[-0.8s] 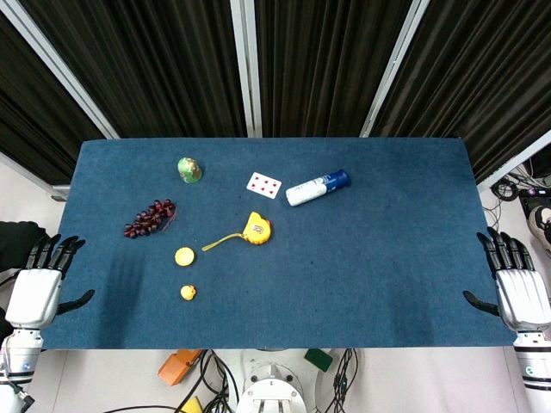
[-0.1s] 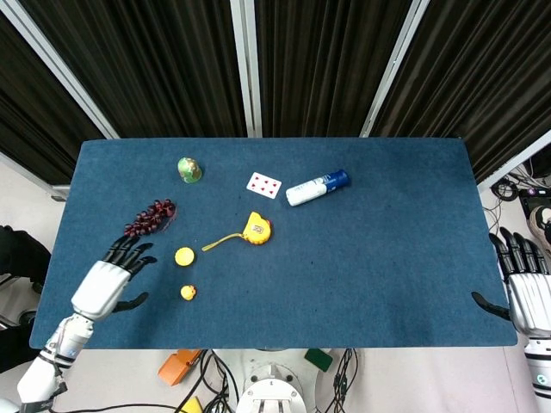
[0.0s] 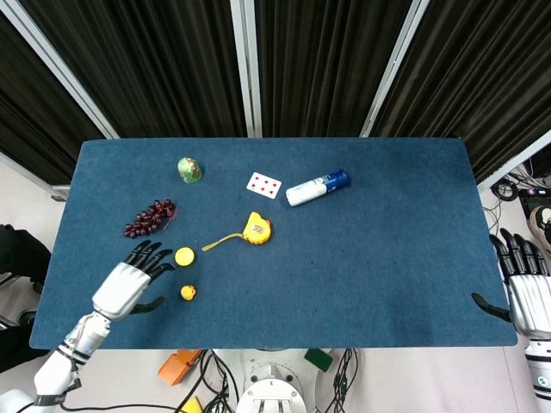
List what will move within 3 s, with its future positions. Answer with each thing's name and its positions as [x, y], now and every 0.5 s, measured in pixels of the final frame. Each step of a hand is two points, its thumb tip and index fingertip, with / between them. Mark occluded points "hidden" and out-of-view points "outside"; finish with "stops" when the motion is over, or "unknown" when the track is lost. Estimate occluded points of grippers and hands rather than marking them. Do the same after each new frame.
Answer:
small yellow toy duck: [188, 293] [188, 293] [188, 293] [186, 269] [184, 257] stops
left robot hand: [164, 299]/[174, 268] [179, 302]/[192, 277] [181, 301]/[191, 282] [182, 277]/[188, 259] [180, 265]/[185, 246] [181, 262]/[185, 244] [179, 258]/[185, 239]

